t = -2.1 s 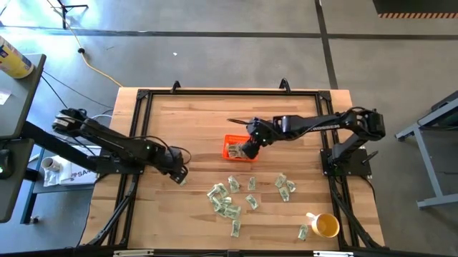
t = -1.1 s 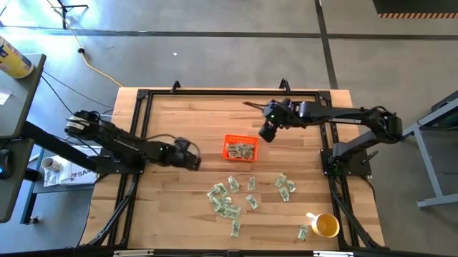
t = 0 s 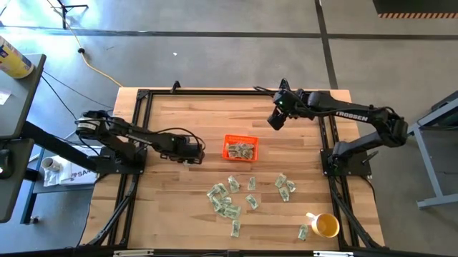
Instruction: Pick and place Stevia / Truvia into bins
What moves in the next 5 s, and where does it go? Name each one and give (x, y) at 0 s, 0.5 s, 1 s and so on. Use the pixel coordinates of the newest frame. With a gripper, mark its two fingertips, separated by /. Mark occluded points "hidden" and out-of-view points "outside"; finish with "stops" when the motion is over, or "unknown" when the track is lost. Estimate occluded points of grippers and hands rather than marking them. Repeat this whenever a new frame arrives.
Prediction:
green sweetener packet: (188, 161) hidden hidden (233, 152) stops
green sweetener packet: (281, 180) (281, 180) (281, 180) (281, 180) (280, 180) (279, 179) (273, 173) (253, 147) (240, 147) stops
robot's left gripper: (183, 157)/(191, 158) (203, 144)/(204, 144) (235, 143)/(236, 146) (218, 140)/(223, 149) (203, 139)/(208, 148) (202, 140)/(207, 148) (199, 143)/(204, 151) (193, 157)/(198, 166) (201, 174)/(204, 183) (214, 181)/(217, 190) (213, 184)/(217, 193)
robot's right gripper: (275, 113)/(283, 106) (279, 111)/(286, 104) (278, 128)/(282, 119) (285, 165)/(288, 156) (283, 182)/(280, 171) (282, 186)/(278, 176) (276, 174)/(276, 174) (251, 145)/(252, 144) (246, 149)/(248, 142) (267, 150)/(271, 139) (268, 145)/(272, 134)

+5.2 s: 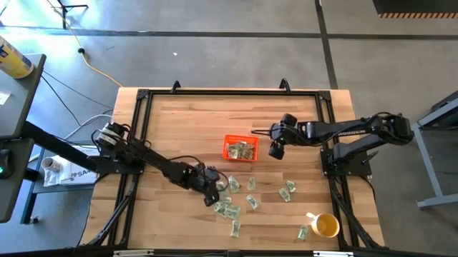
green sweetener packet: hidden hidden (212, 165) (212, 165) (212, 165) (212, 165) hidden hidden hidden (238, 146) (238, 146)
green sweetener packet: (222, 189) (217, 174) hidden hidden (238, 146) (239, 146) (239, 146) (239, 146) hidden (239, 146) (239, 146)
robot's left gripper: (212, 183)/(215, 190) (210, 173)/(211, 174) (217, 144)/(217, 145) (238, 139)/(239, 141) (214, 144)/(220, 151) (207, 162)/(216, 166) (205, 160)/(209, 162) (225, 137)/(226, 138) (234, 145)/(237, 151) (214, 137)/(218, 147) (203, 142)/(207, 152)
robot's right gripper: (268, 141)/(273, 130) (269, 135)/(275, 125) (268, 131)/(274, 121) (268, 130)/(274, 121) (269, 131)/(275, 121) (272, 123)/(279, 114) (272, 123)/(280, 114) (274, 119)/(283, 110) (280, 148)/(282, 136) (283, 170)/(287, 159) (288, 185)/(299, 180)

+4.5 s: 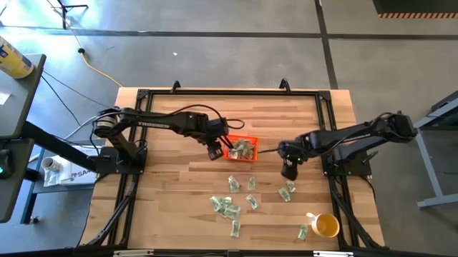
green sweetener packet: (291, 186) (291, 186) hidden hidden hidden hidden (233, 148) stops
robot's left gripper: (214, 137)/(218, 147) (203, 142)/(207, 152) (198, 142)/(202, 152) (196, 141)/(200, 151) (191, 144)/(196, 152) (188, 145)/(193, 153) (190, 146)/(195, 154) (193, 146)/(199, 154) (193, 146)/(198, 153) (188, 147)/(193, 155) (189, 147)/(193, 156)
robot's right gripper: (283, 170)/(287, 159) (288, 185)/(299, 180) (287, 190)/(294, 188) (272, 170)/(272, 170) (245, 146)/(245, 146) (245, 148)/(252, 143) (270, 187)/(274, 175) (283, 199)/(282, 187) (283, 194)/(283, 186) (266, 175)/(266, 174) (243, 148)/(244, 147)

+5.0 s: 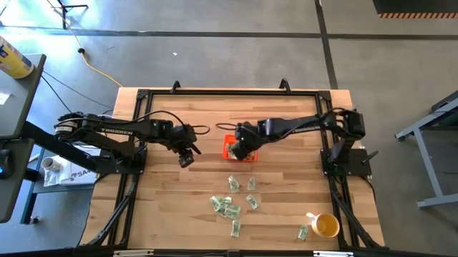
green sweetener packet: (303, 232) (303, 232) (303, 232) hidden hidden hidden hidden hidden hidden hidden (242, 146)
robot's left gripper: (189, 147)/(193, 156) (191, 148)/(197, 155) (203, 159)/(210, 163) (204, 161)/(210, 165) (203, 159)/(210, 164) (203, 159)/(210, 164) (200, 163)/(207, 169) (200, 163)/(206, 170) (201, 160)/(206, 168) (203, 159)/(208, 167) (207, 158)/(213, 164)
robot's right gripper: (243, 148)/(244, 147) (244, 158)/(248, 151) (275, 193)/(272, 181) (300, 226)/(292, 215) (308, 238)/(299, 228) (304, 234)/(299, 226) (281, 212)/(281, 211) (261, 177)/(261, 177) (244, 143)/(244, 143) (244, 151)/(246, 144) (264, 181)/(262, 172)

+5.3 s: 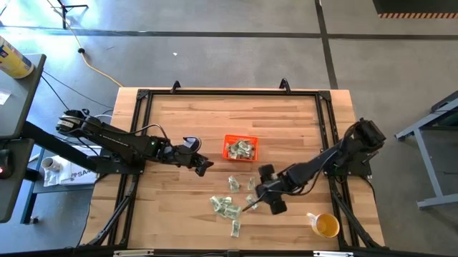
green sweetener packet: (251, 183) hidden hidden hidden (246, 148) (240, 148) stops
green sweetener packet: (252, 201) (252, 201) (252, 201) (252, 201) (252, 201) (252, 201) (252, 201) (252, 201) (250, 201) hidden (243, 148)
robot's left gripper: (208, 159)/(214, 164) (208, 161)/(214, 166) (208, 161)/(214, 166) (208, 160)/(214, 166) (209, 157)/(215, 162) (216, 164)/(221, 172) (227, 179)/(234, 185) (228, 184)/(235, 191) (211, 192)/(217, 201) (199, 182)/(205, 191) (197, 177)/(203, 185)
robot's right gripper: (263, 198)/(260, 188) (253, 188)/(248, 180) (257, 185)/(254, 177) (256, 175)/(256, 174) (241, 148)/(242, 146) (258, 155)/(260, 146) (267, 176)/(269, 166) (262, 199)/(261, 188) (251, 208)/(251, 198) (251, 193)/(252, 189) (247, 156)/(247, 155)

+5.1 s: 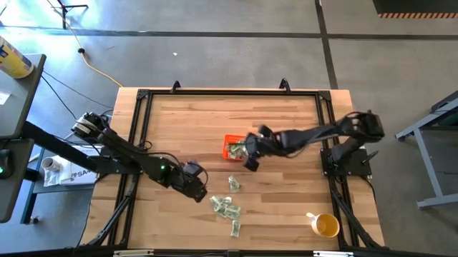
robot's left gripper: (200, 180)/(206, 187) (210, 180)/(217, 186) (222, 178)/(229, 183) (228, 184)/(235, 190) (221, 175)/(222, 176) (232, 143)/(234, 146) (196, 163)/(205, 172) (182, 187)/(189, 191) (178, 183)/(185, 187) (179, 177)/(185, 182) (181, 178)/(187, 183)
robot's right gripper: (246, 151)/(246, 150) (243, 148)/(245, 142) (250, 157)/(254, 145) (257, 160)/(262, 150) (261, 159)/(266, 148) (265, 157)/(270, 147) (250, 191)/(248, 178) (229, 184)/(226, 173) (240, 178)/(240, 177) (242, 154)/(242, 154) (247, 182)/(241, 175)

